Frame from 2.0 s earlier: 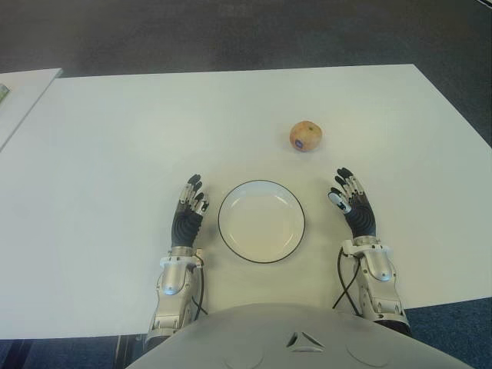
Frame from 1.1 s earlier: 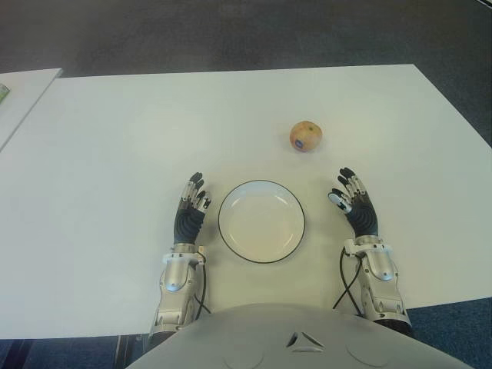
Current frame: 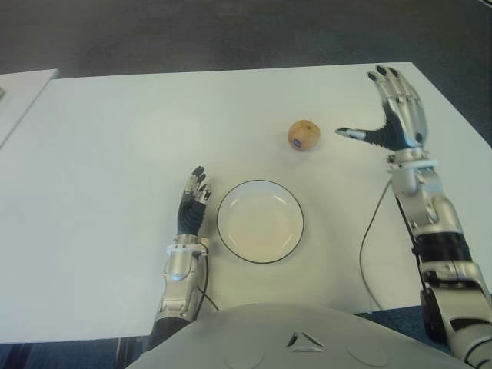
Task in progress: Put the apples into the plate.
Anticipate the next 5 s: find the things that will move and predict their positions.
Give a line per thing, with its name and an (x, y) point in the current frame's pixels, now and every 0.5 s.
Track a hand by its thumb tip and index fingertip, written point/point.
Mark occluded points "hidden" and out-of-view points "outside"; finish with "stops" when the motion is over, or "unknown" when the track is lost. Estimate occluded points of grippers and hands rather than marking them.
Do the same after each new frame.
left robot hand: (209, 191)/(201, 168) (211, 190)/(203, 165) (210, 189)/(202, 165) (209, 190)/(201, 165) (210, 191)/(202, 167) (210, 193)/(202, 168) (211, 195)/(202, 169) (211, 198)/(202, 171) (210, 200)/(201, 174) (210, 203)/(202, 176) (212, 206)/(204, 178)
right robot hand: (336, 131)/(368, 73) (313, 105)/(337, 58) (294, 111)/(313, 73) (284, 117)/(301, 82) (278, 121)/(296, 88) (278, 126)/(295, 95) (280, 132)/(298, 103) (282, 137)/(299, 108) (285, 140)/(302, 112) (286, 142)/(303, 115) (287, 144)/(305, 117)

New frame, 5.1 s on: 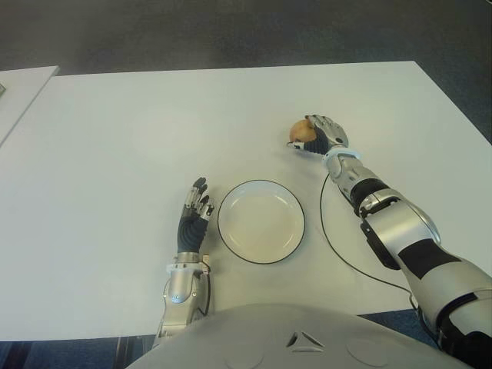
yellow-red apple: (305, 135) (305, 135) (306, 139) (305, 140) (303, 139) (302, 139) (300, 138) (299, 137) (290, 135) (281, 142) (277, 149)
right robot hand: (288, 145)/(305, 117) (288, 145)/(307, 118) (290, 147)/(309, 122) (290, 148)/(310, 123) (289, 146)/(308, 123) (287, 144)/(307, 122) (285, 144)/(305, 121) (284, 143)/(304, 120) (277, 144)/(293, 117) (270, 156)/(281, 123) (269, 167)/(276, 130)

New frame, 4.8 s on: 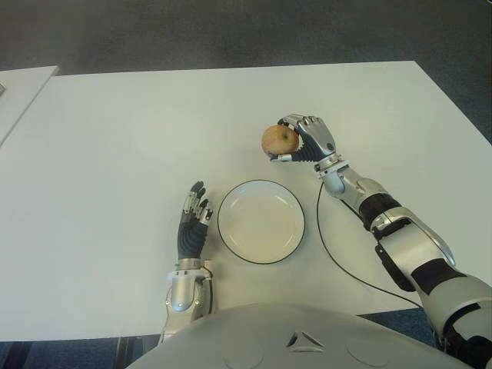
yellow-red apple: (280, 141) (272, 165) (274, 170) (270, 173) (271, 173) (274, 170) (272, 178) (271, 188) (270, 195) (269, 199) (271, 202)
right robot hand: (271, 159)/(279, 122) (266, 184)/(269, 146) (269, 191)/(268, 151) (266, 196)/(264, 154) (268, 196)/(265, 153) (270, 194)/(267, 151) (270, 203)/(264, 159) (271, 213)/(262, 168) (270, 220)/(261, 175) (270, 224)/(260, 180) (272, 227)/(261, 183)

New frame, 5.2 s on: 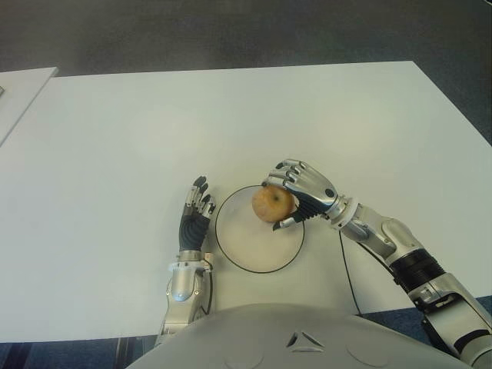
left robot hand: (214, 205)/(204, 178) (214, 205)/(204, 178) (214, 205)/(203, 178) (214, 205)/(203, 178) (213, 206)/(203, 178) (213, 207)/(202, 180) (211, 209)/(201, 182) (206, 212)/(197, 184) (202, 213)/(194, 184) stops
right robot hand: (274, 228)/(262, 184) (273, 224)/(261, 180) (272, 222)/(258, 175) (272, 221)/(255, 170) (286, 206)/(272, 160) (312, 182)/(301, 146) (328, 173)/(320, 143) (329, 183)/(322, 152) (321, 182)/(322, 146) (318, 180)/(326, 138) (317, 180)/(325, 138)

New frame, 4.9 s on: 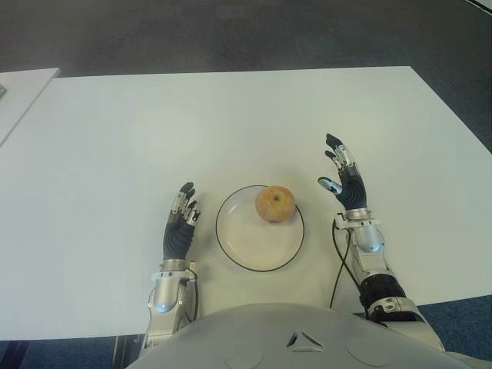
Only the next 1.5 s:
left robot hand: (198, 212)/(191, 183) (198, 210)/(190, 182) (200, 204)/(190, 177) (199, 202)/(190, 175)
right robot hand: (318, 180)/(327, 135) (312, 181)/(320, 147) (310, 179)/(318, 157) (311, 177)/(318, 160)

